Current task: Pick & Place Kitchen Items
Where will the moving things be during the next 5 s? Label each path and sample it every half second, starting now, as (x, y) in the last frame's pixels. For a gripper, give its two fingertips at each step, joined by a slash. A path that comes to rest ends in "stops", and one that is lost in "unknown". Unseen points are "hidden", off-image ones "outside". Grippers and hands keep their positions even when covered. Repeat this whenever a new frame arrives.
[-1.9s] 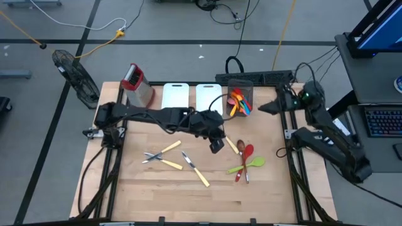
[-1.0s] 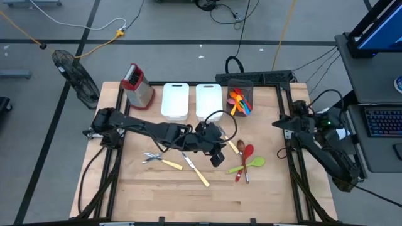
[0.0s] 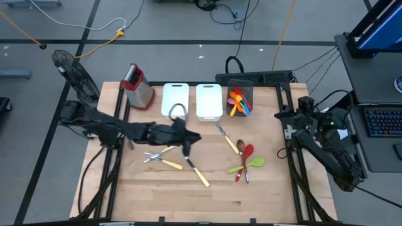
robot's left gripper: (201, 135)/(203, 138) (184, 128)/(186, 131) (184, 129)/(185, 132) (184, 134)/(185, 136) (183, 138)/(184, 141) stops
robot's right gripper: (281, 119)/(275, 116) (278, 107)/(273, 103) (254, 110)/(251, 106) (244, 137)/(240, 131) (237, 158)/(237, 150) (247, 172)/(252, 166) (246, 175)/(251, 170) (243, 176)/(249, 173) (244, 174)/(250, 172) (244, 174)/(249, 172) (247, 175)/(248, 175)

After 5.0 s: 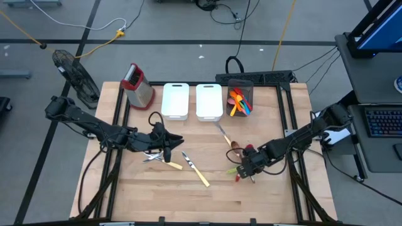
brown wooden spoon: (242, 160) (233, 147) (223, 134) (212, 123) (204, 120) (203, 121) (203, 121) (205, 121) (195, 116) (184, 112) (179, 108)
robot's left gripper: (183, 137)/(185, 141) (183, 137)/(185, 141) (186, 135)/(187, 138) (193, 130)/(194, 135) (200, 126)/(203, 132) (205, 125)/(209, 131) (209, 126)/(212, 130) (215, 129)/(215, 129) (206, 129)/(206, 129) (189, 125)/(189, 125) (185, 115)/(185, 115)
robot's right gripper: (247, 175)/(248, 175) (246, 175)/(247, 174) (225, 158)/(225, 158) (210, 138)/(210, 138) (202, 136)/(203, 136) (202, 137)/(203, 137) (202, 136)/(202, 135) (202, 136)/(203, 135) (202, 140)/(205, 138) (204, 147)/(206, 144) (204, 151)/(205, 147)

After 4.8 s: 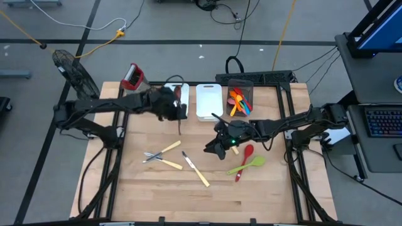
robot's left gripper: (187, 117)/(187, 117) (188, 119)/(188, 119) (187, 113)/(187, 113) (186, 114)/(186, 114) (186, 115)/(187, 114) (186, 112)/(189, 109) (185, 106)/(188, 102) (185, 106)/(187, 105) (184, 121)/(186, 124) (184, 127)/(186, 131) (183, 124)/(185, 129)
robot's right gripper: (204, 150)/(205, 146) (204, 151)/(205, 147) (203, 150)/(204, 147) (203, 150)/(204, 147) (203, 150)/(204, 147) (203, 150)/(204, 147) (203, 153)/(204, 149) (212, 164)/(212, 161) (230, 179)/(228, 174) (254, 173)/(255, 168) (250, 176)/(255, 174)

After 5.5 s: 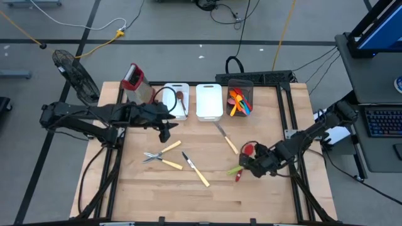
robot's left gripper: (176, 117)/(179, 123) (172, 107)/(174, 113) (171, 110)/(172, 116) (170, 108)/(172, 114) stops
robot's right gripper: (245, 169)/(250, 171) (243, 166)/(249, 168) (235, 169)/(240, 170) (228, 157)/(232, 161) (229, 163)/(235, 166) (212, 157)/(216, 161) (226, 152)/(229, 157) (246, 169)/(250, 175) (248, 166)/(251, 172) stops

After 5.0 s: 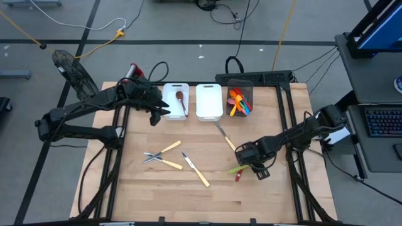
robot's right gripper: (251, 164)/(253, 170) (251, 164)/(255, 170) (251, 165)/(254, 170) (253, 164)/(256, 169) (254, 163)/(258, 168) (253, 162)/(257, 167) (253, 161)/(258, 166) (250, 161)/(255, 165) (252, 161)/(257, 165) (254, 160)/(259, 164) (255, 161)/(260, 165)

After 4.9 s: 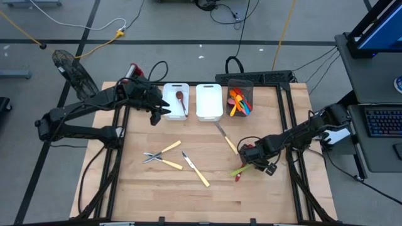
green spoon: (249, 165) (249, 166) (250, 167) (251, 168) (252, 168) (249, 168) (233, 159) (220, 131) (216, 124) stops
robot's left gripper: (170, 105)/(171, 111) (170, 105)/(172, 111) (170, 105)/(172, 111) (170, 105)/(172, 111) (170, 105)/(172, 111) (170, 104)/(172, 110) (170, 103)/(172, 109) (179, 111)/(180, 116) (198, 126)/(198, 130) (208, 134)/(209, 137) (214, 137)/(214, 141)
robot's right gripper: (255, 162)/(261, 165) (255, 163)/(259, 166) (256, 164)/(258, 165) (255, 165)/(256, 166) (254, 163)/(255, 163) (250, 164)/(251, 164) (231, 156)/(232, 157) (219, 127)/(219, 128) (214, 120)/(214, 120) stops

